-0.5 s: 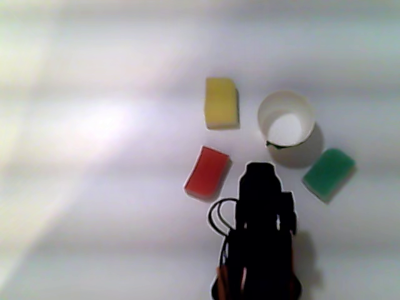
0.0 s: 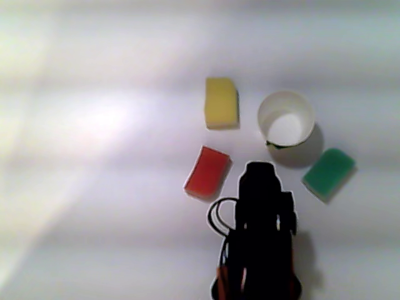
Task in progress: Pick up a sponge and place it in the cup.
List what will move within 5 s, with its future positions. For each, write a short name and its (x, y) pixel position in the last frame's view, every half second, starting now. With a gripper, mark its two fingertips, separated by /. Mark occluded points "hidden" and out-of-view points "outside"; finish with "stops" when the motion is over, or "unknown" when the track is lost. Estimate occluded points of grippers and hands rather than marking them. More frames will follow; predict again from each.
red sponge: (207, 173) (207, 173) (207, 173) (207, 173) (207, 173) (207, 173) (207, 173) hidden (199, 167) (212, 142) (227, 104)
black robot gripper: (260, 177)/(260, 172) (256, 174)/(256, 168) (252, 171)/(251, 165) (233, 168)/(230, 162) (217, 168)/(206, 152) (215, 173)/(189, 145) (209, 177)/(185, 156) (201, 173)/(191, 163) (201, 169)/(198, 164) (214, 144)/(210, 139) (229, 105)/(226, 99)

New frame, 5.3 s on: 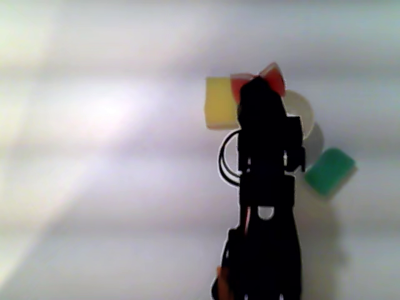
red sponge: (259, 85) (284, 89) (283, 103) (285, 109) (286, 115) (288, 121) stops
black robot gripper: (259, 84)/(259, 79) (283, 89)/(284, 84) (282, 106)/(283, 95) (273, 99)/(273, 90) (264, 92)/(263, 84) (254, 86)/(253, 79) (259, 98)/(259, 92) (258, 97)/(258, 91) (243, 94)/(242, 88) (229, 106)/(227, 101) (249, 156)/(248, 150)

